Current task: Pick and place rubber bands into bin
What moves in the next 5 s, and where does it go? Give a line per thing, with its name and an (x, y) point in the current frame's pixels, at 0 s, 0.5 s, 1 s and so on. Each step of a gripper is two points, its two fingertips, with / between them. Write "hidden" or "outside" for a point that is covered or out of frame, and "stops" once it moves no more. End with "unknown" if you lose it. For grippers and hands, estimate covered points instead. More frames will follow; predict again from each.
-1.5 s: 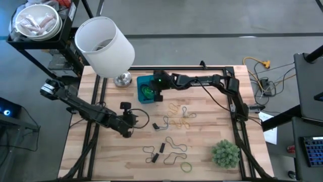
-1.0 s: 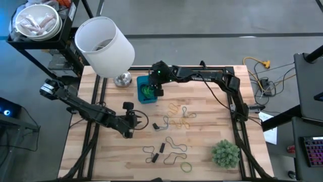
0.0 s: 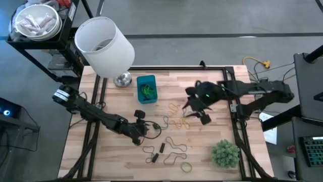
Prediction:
small black block: (155, 126) (155, 126) (155, 126) (154, 118) (151, 99) (149, 89) stops
robot's left gripper: (150, 125)/(150, 128) (156, 128)/(155, 131) (157, 127)/(157, 130) (157, 121)/(157, 121) (152, 96)/(152, 96) (148, 88)/(149, 90) (148, 89)/(150, 93) (152, 107)/(153, 113) (150, 114)/(150, 119) (147, 119)/(147, 125) (147, 119)/(147, 125)
robot's right gripper: (187, 116)/(183, 110) (191, 124)/(189, 117) (191, 125)/(189, 118) (191, 125)/(189, 118) (189, 124)/(188, 117) (189, 124)/(188, 117) (190, 124)/(188, 117) (181, 120)/(181, 114) (173, 117)/(172, 111) (173, 115)/(173, 109) (174, 115)/(174, 109)

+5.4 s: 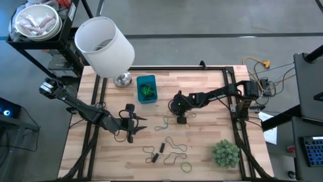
yellow rubber band: (173, 110) (173, 108) (163, 93) (152, 84) (147, 90) stops
robot's left gripper: (147, 120)/(147, 126) (146, 124)/(146, 130) (146, 125)/(146, 131) (145, 126)/(145, 133) (144, 129)/(143, 135) (144, 127)/(143, 133) (142, 127)/(141, 133) (147, 136)/(145, 142) (152, 146)/(151, 151) (150, 144)/(149, 149) (148, 142)/(148, 148)
robot's right gripper: (174, 113)/(174, 112) (171, 111)/(171, 111) (162, 98)/(162, 98) (151, 82)/(151, 82) (147, 84)/(147, 84) (148, 90)/(148, 87) (156, 99)/(155, 95) (175, 117)/(173, 113) (193, 128)/(191, 124) (195, 130)/(194, 127) (195, 130)/(194, 127)

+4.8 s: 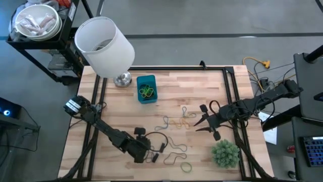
dark gray rubber band: (149, 154) (149, 154) (149, 154) (149, 154) (149, 154) (150, 153) (150, 147) (151, 134) (151, 120) (150, 102) (149, 91)
robot's left gripper: (149, 143)/(149, 149) (148, 143)/(148, 148) (147, 143)/(148, 147) (147, 145)/(147, 145) (147, 146)/(147, 146) (150, 144)/(150, 144) (152, 139)/(152, 139) (153, 131)/(153, 131) (149, 117)/(149, 117) (147, 96)/(147, 96) (148, 83)/(148, 83)

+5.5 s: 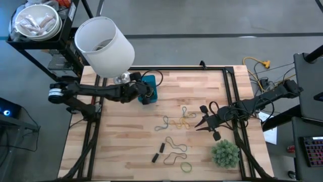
yellow rubber band: (185, 121) (185, 121) (185, 121) (185, 121) (185, 121) (185, 121) (185, 121) (185, 122) (184, 122) (178, 122) (167, 107)
robot's left gripper: (149, 83)/(149, 83) (149, 83)/(151, 87) (153, 107)/(153, 111) (152, 120)/(152, 125) stops
robot's right gripper: (196, 130)/(195, 128) (196, 130)/(195, 128) (190, 132)/(189, 130) (183, 123)/(183, 120) (186, 125)/(186, 120) (187, 126)/(187, 121) (186, 124)/(187, 121) (186, 124)/(186, 124) (183, 124)/(183, 124) (177, 119)/(177, 119) (167, 103)/(167, 102)

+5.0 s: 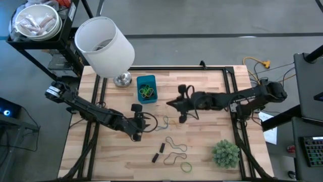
yellow rubber band: (167, 107) (154, 96) (147, 93) stops
robot's left gripper: (150, 119)/(150, 123) (138, 117)/(139, 121) (136, 117)/(137, 122) (136, 118)/(137, 122) (138, 119)/(138, 123) (144, 121)/(144, 126) (153, 125)/(153, 130) (157, 122)/(157, 126) (159, 124)/(159, 128) (163, 125)/(163, 129) (160, 125)/(161, 130)
robot's right gripper: (167, 103)/(167, 102) (157, 91)/(157, 91) (146, 84)/(146, 84) (149, 88)/(149, 87) (154, 92)/(154, 87) (173, 101)/(172, 96) (196, 104)/(195, 101) (198, 106)/(198, 103) stops

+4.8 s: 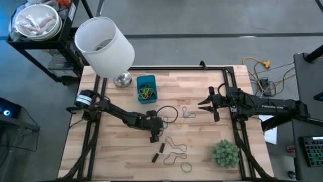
robot's left gripper: (161, 125)/(162, 130) (159, 127)/(160, 130) (157, 126)/(157, 126) (156, 120)/(156, 120) (155, 121)/(155, 121) (156, 123)/(156, 124) (158, 121)/(158, 127) (158, 122)/(158, 127) (157, 123)/(157, 126) (156, 126)/(156, 126) (154, 128)/(154, 128)

